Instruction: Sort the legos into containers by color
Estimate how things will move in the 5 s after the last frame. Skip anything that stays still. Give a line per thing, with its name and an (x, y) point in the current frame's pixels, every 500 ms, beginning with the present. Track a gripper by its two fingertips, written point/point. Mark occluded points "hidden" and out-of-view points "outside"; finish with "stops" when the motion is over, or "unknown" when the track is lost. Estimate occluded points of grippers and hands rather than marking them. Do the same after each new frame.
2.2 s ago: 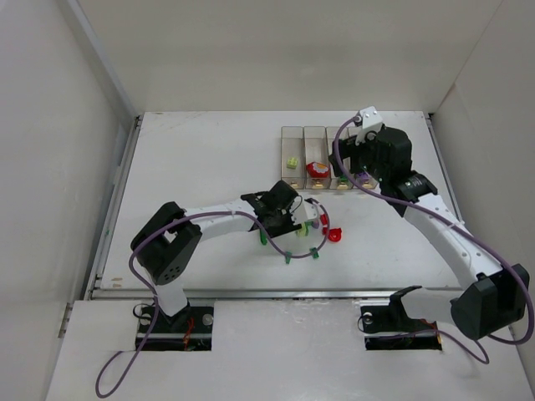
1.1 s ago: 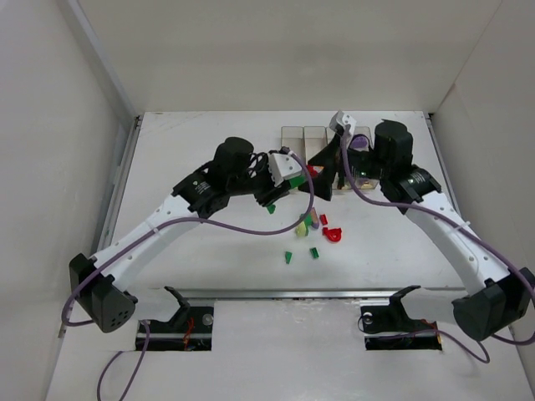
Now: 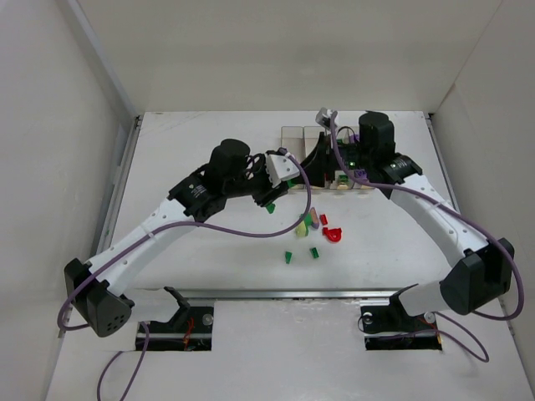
small green brick: (297, 180) (319, 156) (338, 146) hidden (338, 168) stops
small green brick: (290, 183) (287, 186) (283, 190) (283, 190) (283, 191) (283, 191) hidden hidden hidden hidden (333, 153)
long green brick: (269, 206) (266, 212) (263, 216) (263, 216) (263, 216) (263, 216) (262, 213) (262, 212) (261, 212) (260, 212) (263, 209)
robot's left gripper: (282, 177)/(288, 190) (274, 187)/(280, 199) (274, 187)/(280, 199) (273, 188)/(280, 199) (274, 188)/(281, 199) (274, 187)/(280, 199) (275, 185)/(281, 197) (274, 182)/(280, 194) stops
robot's right gripper: (291, 179)/(293, 172) (324, 146)/(331, 143) (335, 162)/(344, 162) (327, 152)/(353, 150) (308, 167)/(320, 150) (289, 195)/(285, 180) (279, 190)/(277, 179) (278, 187)/(277, 183) (299, 164)/(301, 162) (331, 144)/(339, 143) (330, 152)/(352, 151)

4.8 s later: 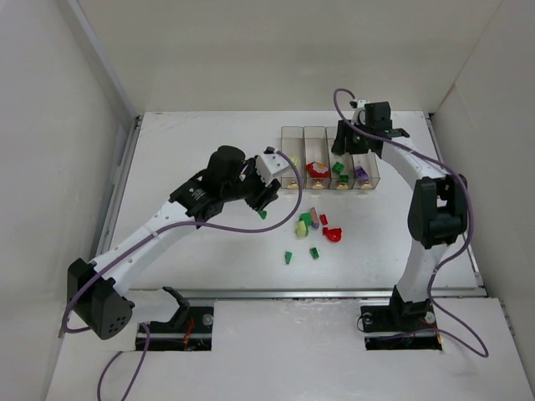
long green brick: (261, 212) (269, 196) (279, 176) (283, 168) (283, 167) (282, 172) (281, 170) (275, 171) (276, 174) (304, 170) (311, 170)
small red brick: hidden hidden (279, 159) (280, 159) (279, 159) (279, 164) (278, 163) (273, 163) (274, 165) (304, 161) (312, 162)
lime green brick: hidden hidden (285, 135) (287, 136) (285, 135) (286, 144) (284, 143) (281, 141) (273, 136) (285, 156) (287, 165)
lime green brick: hidden hidden hidden hidden hidden hidden hidden hidden hidden (281, 155) (282, 165)
robot's left gripper: (270, 184)/(277, 195) (273, 166)/(281, 177) (282, 136)/(291, 144) (286, 134)/(294, 141) (284, 133)/(292, 141) (283, 141)/(292, 148) (281, 140)/(290, 146) (278, 139)/(287, 145) (269, 133)/(279, 139) (284, 148)/(287, 158) (291, 163)/(290, 172)
robot's right gripper: (332, 150)/(346, 149) (332, 151)/(356, 145) (294, 184)/(310, 154) (284, 177)/(300, 152) (280, 174)/(290, 156) (276, 175)/(287, 155) (273, 177)/(282, 160) (275, 172)/(277, 168) (279, 176)/(281, 172) (304, 173)/(307, 170) (319, 167)/(322, 164)

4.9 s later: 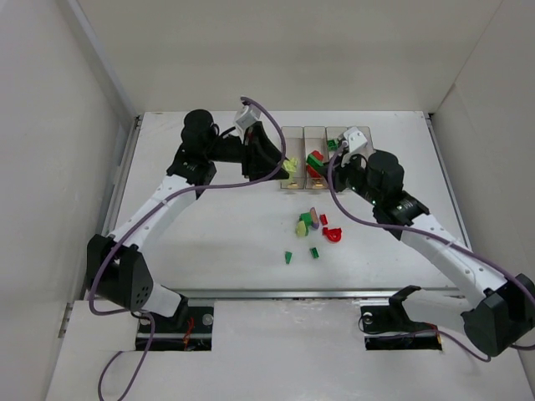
long green brick: (316, 164) (287, 199) (272, 213) (275, 221) stops
small red brick: (317, 155) (286, 192) (270, 207) (269, 216) stops
lime green brick: (289, 165) (274, 164) (264, 170) (267, 176) (276, 173) (284, 176) (288, 172) (289, 171) (289, 167) stops
lime green brick: (284, 165) (270, 164) (259, 170) (262, 176) (272, 173) (279, 176) (282, 172) (282, 171) (282, 167) stops
robot's left gripper: (291, 164)/(290, 173) (282, 156)/(286, 166) (264, 167)/(268, 179) (270, 173)/(273, 186) (284, 169)/(284, 182) (291, 169)/(290, 183) (292, 167)/(291, 181) (292, 167)/(291, 181) (289, 151)/(292, 179) (296, 156)/(299, 179) (296, 163)/(297, 178)
robot's right gripper: (318, 167)/(321, 164) (294, 204)/(296, 202) (269, 217)/(279, 207) (288, 195)/(301, 171) (286, 201)/(291, 171) (280, 191)/(282, 166) (280, 192)/(280, 170) (280, 186)/(281, 174) (283, 179)/(285, 166) stops

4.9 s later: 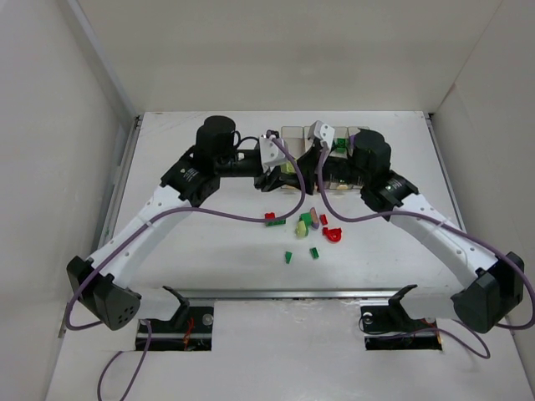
lime green brick: (285, 166) (283, 168) (287, 164) (287, 163) (285, 152) (273, 140) hidden hidden hidden (296, 152) (296, 152)
robot's left gripper: (296, 162)/(298, 178) (293, 155)/(295, 181) (292, 154)/(296, 177) (293, 163)/(294, 173) (289, 150)/(292, 159) (272, 137)/(278, 145) (264, 145)/(270, 152) (276, 145)/(282, 151) (291, 143)/(297, 150) (279, 137)/(295, 158) (215, 153)/(230, 164)
robot's right gripper: (282, 178)/(286, 167) (282, 182)/(286, 172) (282, 183)/(286, 172) (281, 183)/(285, 173) (279, 185)/(283, 176) (287, 178)/(295, 173) (287, 161)/(307, 157) (306, 135)/(331, 133) (334, 138)/(362, 139) (328, 147)/(356, 140) (280, 220)/(284, 195)

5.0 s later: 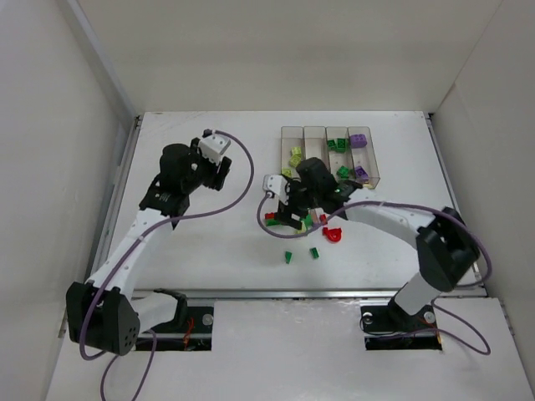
long green brick: (275, 221) (275, 221) (273, 224) (273, 213) (273, 203) (272, 201) (270, 203) (269, 205) (270, 209) (279, 199) (318, 161)
small red brick: (269, 216) (269, 216) hidden hidden (267, 193) (266, 194) (265, 195) (264, 197) (261, 199) (258, 195) (259, 187)
robot's left gripper: (214, 158)/(229, 168) (207, 170)/(223, 179) (207, 168)/(221, 176) (215, 169)/(224, 176) (243, 154)/(243, 183) (267, 182)/(255, 204) (269, 192)/(260, 204) (267, 194)/(261, 201) (263, 194)/(258, 201) (257, 189)/(252, 196) (257, 182)/(255, 191)
robot's right gripper: (280, 222)/(283, 198) (277, 223)/(277, 208) (277, 227)/(276, 221) (275, 215)/(274, 212) (281, 197)/(281, 193) (279, 205)/(278, 202) (274, 207)/(274, 203) (273, 208)/(272, 205) (276, 214)/(275, 210) (279, 211)/(279, 207) (325, 152)/(329, 152)

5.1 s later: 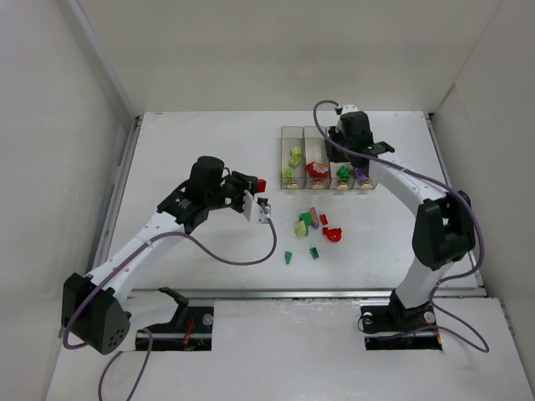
long green brick: (329, 150) hidden (341, 167) (341, 167) (341, 167) (341, 167) (341, 167) (341, 167) (341, 167) (341, 167) hidden
small red brick: (260, 185) (265, 184) (271, 181) (279, 176) (282, 176) (281, 174) (282, 170) (295, 164) (309, 158) (315, 155) (315, 155)
robot's left gripper: (257, 180)/(256, 190) (262, 179)/(262, 189) (268, 177)/(268, 186) (277, 169)/(277, 179) (280, 170)/(279, 180) (279, 161)/(277, 188) (275, 162)/(272, 194) (273, 163)/(271, 195) (269, 164)/(268, 196) (263, 158)/(267, 191) (227, 159)/(251, 184)
robot's right gripper: (329, 152)/(333, 152) (342, 151)/(345, 152) (322, 149)/(344, 144) (292, 173)/(291, 152) (284, 190)/(275, 171) (276, 182)/(274, 177) (276, 177)/(275, 172) (310, 142)/(317, 142) (308, 131)/(334, 128) (333, 122)/(364, 119) (334, 173)/(363, 164)

